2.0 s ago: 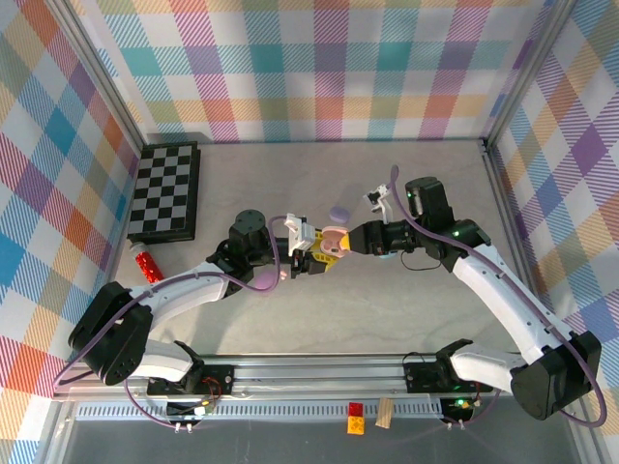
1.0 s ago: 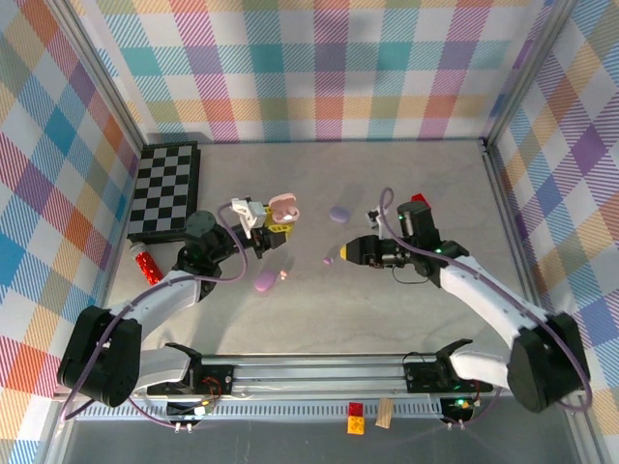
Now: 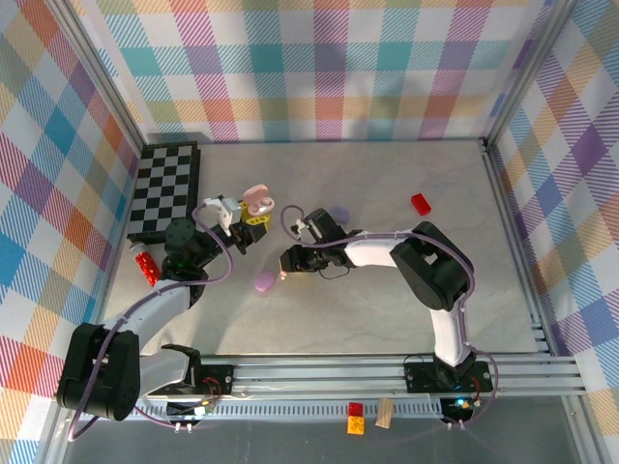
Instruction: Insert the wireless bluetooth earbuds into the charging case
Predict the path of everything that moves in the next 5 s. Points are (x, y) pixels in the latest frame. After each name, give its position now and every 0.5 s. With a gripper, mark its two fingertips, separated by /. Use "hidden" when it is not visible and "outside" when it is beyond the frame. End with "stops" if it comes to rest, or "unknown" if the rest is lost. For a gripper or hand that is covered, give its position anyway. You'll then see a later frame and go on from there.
peach charging case: (258, 200) (258, 200) (257, 200) (256, 201) (255, 201) (276, 214) (305, 223) (317, 223) stops
peach earbud: (283, 275) (283, 276) (281, 279) (284, 280) (289, 280) (318, 241) (317, 225) hidden hidden hidden (317, 226)
peach earbud: (265, 202) (265, 202) (264, 202) (264, 202) (263, 203) (283, 216) (305, 225) hidden hidden hidden (326, 222)
robot's left gripper: (261, 205)/(268, 213) (261, 205)/(268, 213) (260, 205)/(268, 213) (260, 204)/(267, 213) (259, 205)/(266, 214) (280, 218)/(287, 228) (308, 226)/(314, 236) (319, 225)/(325, 236) stops
robot's right gripper: (281, 267)/(289, 267) (279, 271)/(286, 270) (279, 275)/(283, 275) (277, 276)/(282, 275) (290, 274)/(294, 273) (319, 233)/(323, 232) (317, 218)/(322, 216) (315, 223)/(320, 221) (315, 224)/(320, 222) (315, 225)/(323, 222) (337, 219)/(353, 215)

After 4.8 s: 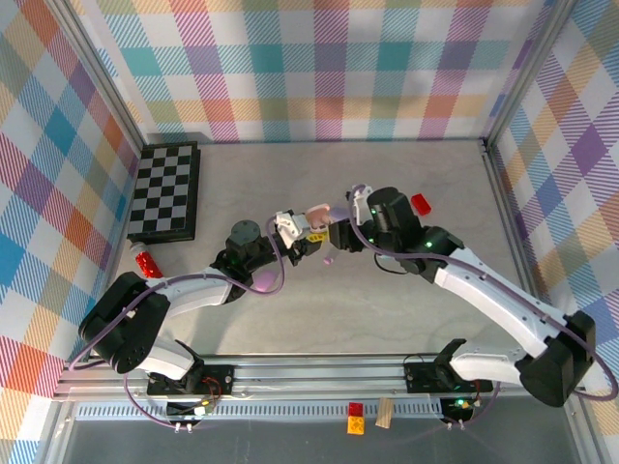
peach charging case: (318, 218) (319, 224) (321, 226) (323, 222) (324, 220) (339, 225) (358, 227) (374, 228) (379, 227) (385, 223) (385, 223)
robot's left gripper: (319, 221)/(325, 231) (321, 226)/(327, 237) (320, 226)/(326, 237) (325, 221)/(330, 232) (328, 217)/(334, 229) (318, 211)/(335, 243) (287, 233)/(309, 261) (260, 243)/(289, 262) (242, 258)/(272, 276) (246, 273)/(267, 286) (257, 279)/(268, 286)
robot's right gripper: (331, 228)/(342, 225) (327, 206)/(346, 204) (329, 217)/(349, 216) (331, 219)/(342, 226) (326, 218)/(329, 222) (339, 221)/(343, 224) (362, 231)/(367, 235) (372, 221)/(379, 227) (381, 217)/(393, 226) (391, 197)/(407, 207) (394, 206)/(410, 215)

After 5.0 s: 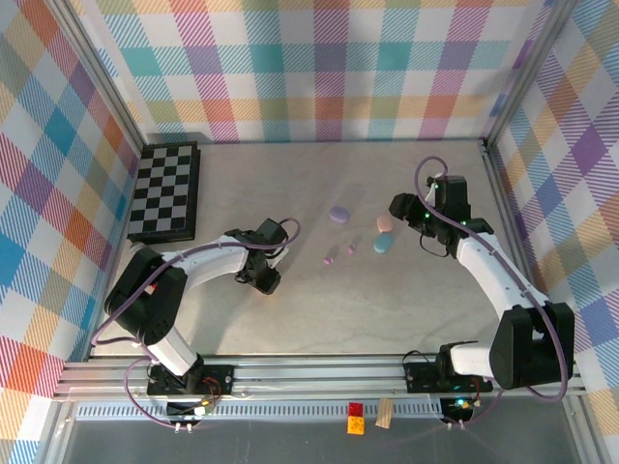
pink-purple charging case: hidden (283, 248) (310, 245) (316, 242) (321, 240) (327, 238) (333, 224) stops
robot's left gripper: (257, 279)/(268, 286) (276, 250)/(286, 257) (308, 240)/(315, 252) (316, 243)/(321, 256) (316, 245)/(320, 257) (309, 233)/(322, 261) (316, 221)/(327, 249) (328, 215)/(335, 239) (333, 216)/(337, 235) stops
robot's right gripper: (394, 206)/(410, 215) (386, 219)/(401, 228) (346, 240)/(360, 245) (322, 245)/(337, 249) (318, 246)/(323, 248) (333, 234)/(337, 236) (341, 221)/(341, 224) stops

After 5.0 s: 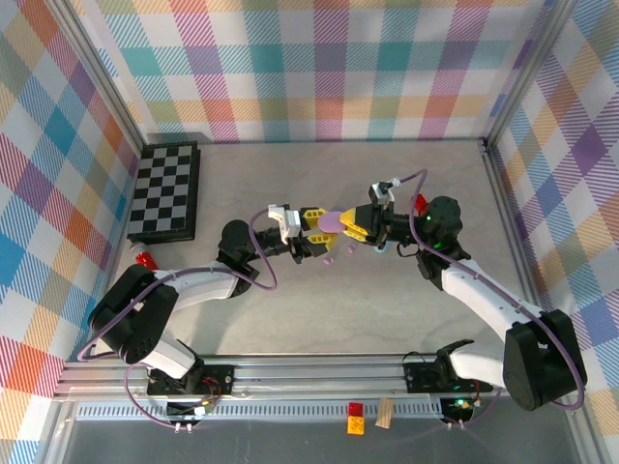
pink-purple charging case: (332, 222) (332, 222) (333, 226) (327, 236) (325, 246) (324, 251) (323, 252) (320, 252) (311, 247) (296, 238) (282, 230)
robot's left gripper: (334, 219)/(338, 235) (334, 220)/(338, 235) (335, 223)/(338, 236) (328, 237)/(330, 251) (323, 250)/(326, 263) (323, 251)/(325, 264) (322, 254)/(325, 266) (320, 257)/(322, 269) (309, 255)/(312, 267) (288, 241)/(293, 252) (278, 232)/(283, 242)
robot's right gripper: (341, 219)/(340, 223) (341, 220)/(340, 224) (341, 218)/(340, 228) (353, 224)/(363, 221) (330, 267)/(343, 239) (329, 259)/(345, 231) (329, 251)/(347, 225) (330, 246)/(349, 221) (370, 223)/(390, 222) (353, 244)/(368, 251) (338, 238)/(353, 242)

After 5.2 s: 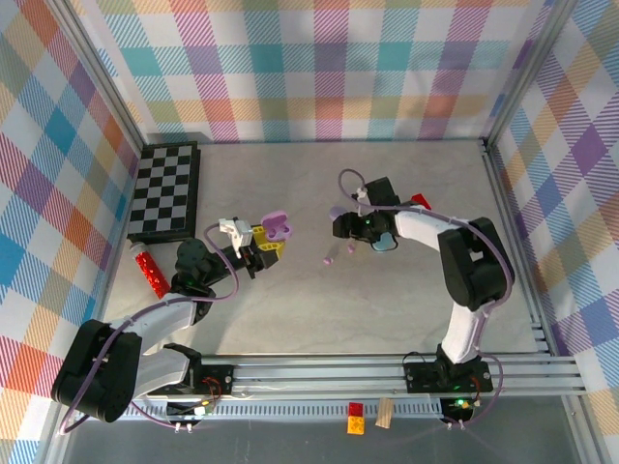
purple earbud: (351, 248) hidden hidden hidden (348, 256) (346, 260) (344, 262) (344, 262) (348, 262) hidden hidden
robot's right gripper: (335, 233)/(350, 236) (335, 237)/(350, 239) (338, 254)/(352, 256) (341, 253)/(355, 255) (333, 243)/(346, 245) (337, 255)/(347, 257) (338, 257)/(346, 259) (340, 259)/(345, 260) (346, 258)/(350, 258) (355, 255)/(358, 255) (364, 246)/(367, 246)

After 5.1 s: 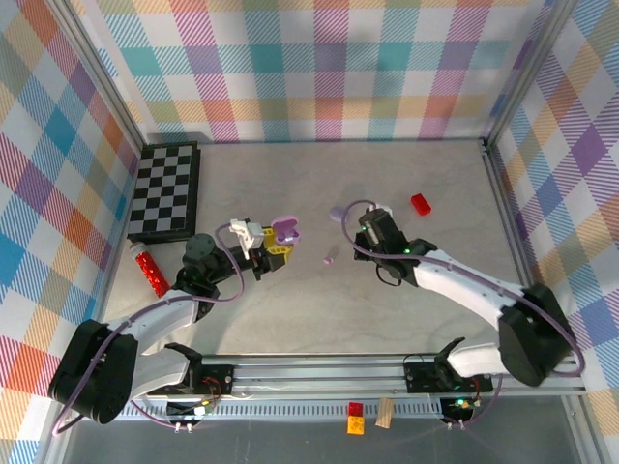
pink-purple charging case: (285, 231) (298, 235) (305, 237) (305, 239) (304, 238) (295, 235) (267, 223) (248, 211) stops
purple earbud: hidden hidden (310, 240) (309, 242) (309, 242) (302, 238) (275, 226) (256, 213) stops
robot's left gripper: (287, 236)/(292, 247) (302, 239)/(306, 250) (305, 244)/(308, 255) (304, 244)/(307, 256) (304, 244)/(307, 256) (298, 240)/(302, 251) (267, 229)/(274, 238) (245, 216)/(253, 222) stops
robot's right gripper: (361, 241)/(364, 241) (330, 233)/(332, 231) (312, 241)/(314, 238) (311, 241)/(313, 238) (312, 240)/(317, 233) (342, 229)/(354, 225) (324, 257)/(336, 252) (318, 263)/(327, 256) (322, 263)/(329, 256) stops

